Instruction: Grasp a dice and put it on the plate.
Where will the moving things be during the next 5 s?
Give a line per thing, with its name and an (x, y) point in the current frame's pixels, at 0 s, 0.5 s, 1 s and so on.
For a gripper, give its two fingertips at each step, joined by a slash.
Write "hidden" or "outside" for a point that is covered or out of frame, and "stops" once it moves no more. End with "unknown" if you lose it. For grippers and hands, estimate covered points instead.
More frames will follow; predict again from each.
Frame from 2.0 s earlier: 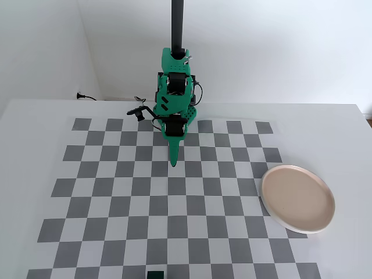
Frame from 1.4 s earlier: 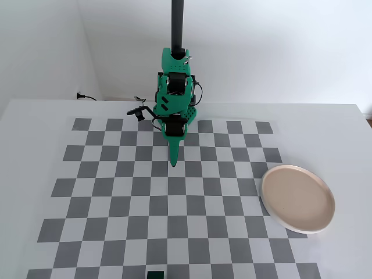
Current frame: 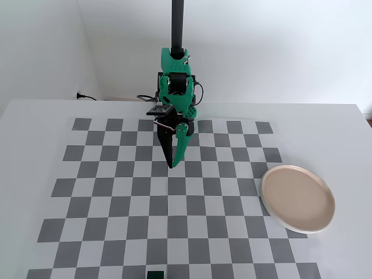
gripper: (172, 169)/(172, 169) (171, 172)/(181, 172) (172, 173)/(186, 173) (165, 182)/(187, 184) (155, 212)/(179, 215) (152, 243)/(179, 247) (144, 262)/(171, 268) (142, 265)/(168, 271) (145, 277)/outside outside outside

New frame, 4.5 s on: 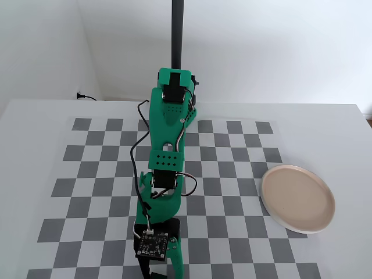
dark green cube dice: (159, 276) (158, 276) (158, 276) (180, 267) (247, 247) (288, 213) (307, 194) (316, 188) (305, 194) (299, 198) (298, 197)
gripper: outside outside outside outside (236, 256)/(251, 253) (280, 223)/(292, 217) (300, 202)/(310, 195) (309, 197)/(317, 189) (294, 208)/(302, 201) (293, 205)/(305, 194) (307, 198)/(319, 187)

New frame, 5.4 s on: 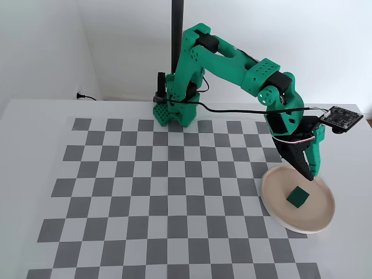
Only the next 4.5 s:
gripper: (312, 179)/(314, 178) (282, 170)/(282, 170) (238, 167)/(238, 167) (207, 168)/(207, 168) (190, 167)/(190, 167) (171, 170)/(171, 170) (163, 169)/(163, 169) (163, 167)/(163, 167) (167, 167)/(167, 167) (167, 167)/(167, 167)

